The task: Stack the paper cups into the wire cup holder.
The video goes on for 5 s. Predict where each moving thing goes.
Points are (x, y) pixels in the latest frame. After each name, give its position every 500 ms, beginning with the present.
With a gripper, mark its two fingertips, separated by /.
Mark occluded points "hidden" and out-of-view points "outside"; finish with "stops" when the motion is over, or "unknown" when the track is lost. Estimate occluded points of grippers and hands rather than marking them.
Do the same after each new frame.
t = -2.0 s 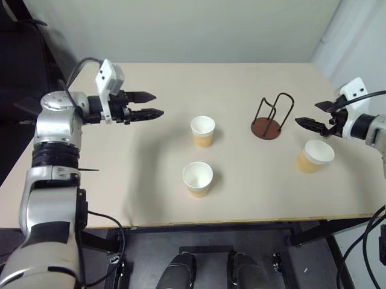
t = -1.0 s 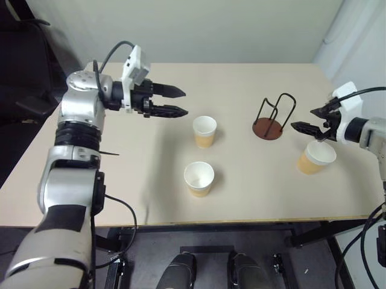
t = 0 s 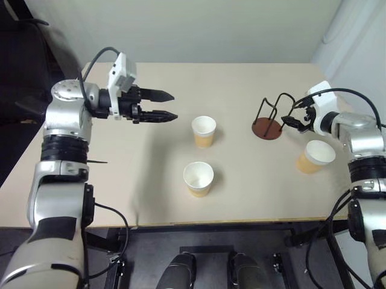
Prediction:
wire cup holder with brown base: (271, 119) (270, 119) (268, 116) (251, 134) (245, 148) (241, 156) stops
left gripper: (174, 98)/(178, 116) (174, 98)/(177, 116) (173, 96)/(176, 115) (175, 94)/(178, 113) (176, 94)/(179, 113) (175, 94)/(178, 113) (174, 96)/(177, 114) (177, 101)/(179, 120) (181, 107)/(181, 126) (181, 107)/(181, 127) (184, 106)/(184, 126)
right gripper: (293, 107)/(281, 118) (280, 104)/(271, 116) (282, 109)/(280, 111) (264, 124)/(263, 126) (258, 137)/(256, 139) (253, 144)/(251, 146) (255, 141)/(252, 145) (268, 126)/(260, 136) (281, 111)/(268, 127) (283, 104)/(271, 125) (273, 93)/(263, 123)

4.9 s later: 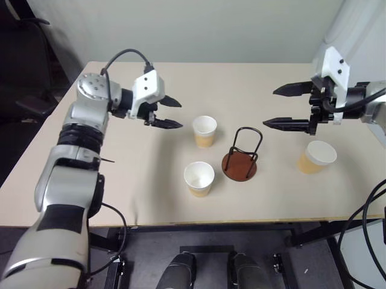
paper cup: (204, 131) (204, 131) (204, 131) (205, 131) (205, 131) (202, 129) (196, 125) (200, 117) (222, 120) (245, 123) (249, 129)
left gripper: (182, 106)/(183, 126) (192, 106)/(188, 126) (188, 117)/(182, 136) (193, 121)/(186, 139) (200, 123)/(193, 141) (198, 126)/(193, 138) (192, 127)/(189, 133) (196, 123)/(194, 126) (216, 125)/(214, 129) (237, 128)/(235, 132) (241, 130)/(237, 135)
right gripper: (273, 93)/(262, 123) (276, 93)/(266, 122) (278, 95)/(268, 123) (280, 96)/(271, 124) (283, 96)/(274, 125) (285, 100)/(276, 129) (286, 106)/(280, 136) (287, 110)/(284, 141) (293, 112)/(290, 143) (299, 114)/(297, 145) (300, 115)/(298, 146)

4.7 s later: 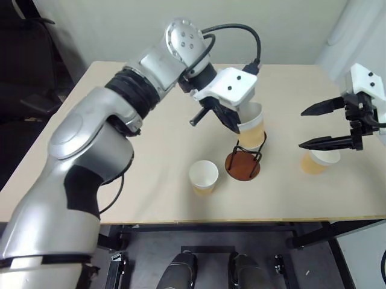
paper cup: (250, 125) (249, 131) (248, 136) (247, 143) (246, 154) (249, 155) (244, 154) stops
paper cup: (319, 157) (319, 157) (319, 157) (319, 157) (319, 157) (319, 157) (316, 157) (316, 157) (315, 157) (307, 144) (290, 118)
left gripper: (241, 129)/(239, 134) (240, 131)/(236, 137) (240, 132)/(233, 140) (242, 128)/(231, 140) (255, 100)/(237, 130) (208, 99)/(202, 128) (214, 125)/(202, 154) (213, 125)/(201, 155) (203, 125)/(192, 154) (188, 123)/(179, 152) (181, 120)/(174, 148)
right gripper: (300, 114)/(299, 146) (300, 115)/(298, 146) (300, 115)/(297, 146) (300, 114)/(297, 145) (302, 110)/(297, 140) (301, 137)/(296, 165) (319, 140)/(315, 169) (314, 148)/(313, 175) (316, 156)/(316, 173) (309, 148)/(306, 154) (297, 120)/(292, 129)

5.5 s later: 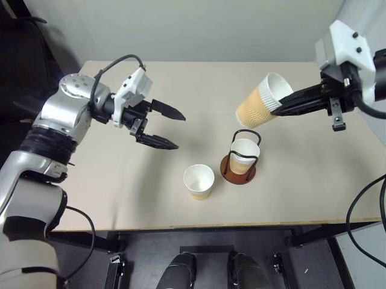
paper cup: (264, 101) (256, 120) (252, 129) (252, 137) (250, 142) (244, 152) stops
left gripper: (186, 120)/(179, 148) (186, 120)/(179, 148) (185, 119)/(178, 148) (185, 120)/(177, 148) (185, 121)/(177, 150) (185, 122)/(177, 151) (187, 126)/(178, 154) (192, 140)/(182, 167) (196, 143)/(189, 167) (201, 145)/(195, 169) (202, 151)/(194, 174)
right gripper: (278, 101)/(270, 113) (267, 123)/(261, 132) (261, 132)/(256, 141) (260, 140)/(257, 148) (258, 144)/(257, 153) (252, 137)/(255, 155) (264, 109)/(262, 136) (269, 106)/(266, 133) (278, 107)/(276, 134) (285, 108)/(284, 135) (284, 108)/(284, 135)

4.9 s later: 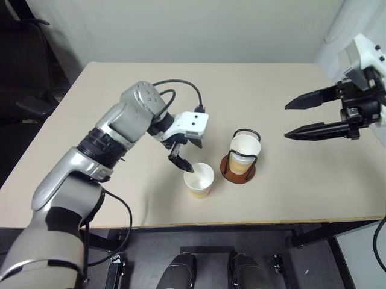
paper cup: (198, 180) (196, 179) (193, 171) (195, 144) (221, 123) (236, 120) (246, 122) (245, 126) (244, 131) (242, 136) (249, 149)
left gripper: (201, 148)/(194, 172) (203, 161)/(195, 180) (201, 155)/(200, 160) (202, 128)/(201, 132) (229, 105)/(227, 110) (246, 102)/(245, 107) (256, 103)/(255, 108) (255, 108)/(254, 113) (254, 114)/(253, 119) (253, 119)/(251, 124) (260, 111)/(245, 135)
right gripper: (285, 108)/(284, 135) (283, 108)/(282, 135) (282, 105)/(282, 133) (280, 101)/(280, 128) (303, 105)/(302, 131) (315, 111)/(313, 137) (318, 110)/(315, 135) (317, 111)/(315, 137) stops

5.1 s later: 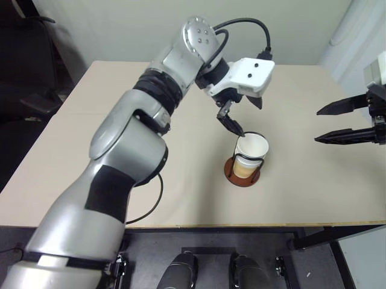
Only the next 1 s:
left gripper: (261, 109)/(244, 137) (234, 79)/(232, 108) (184, 114)/(187, 134)
right gripper: (316, 114)/(314, 139) (305, 121)/(300, 144) (294, 119)/(285, 137)

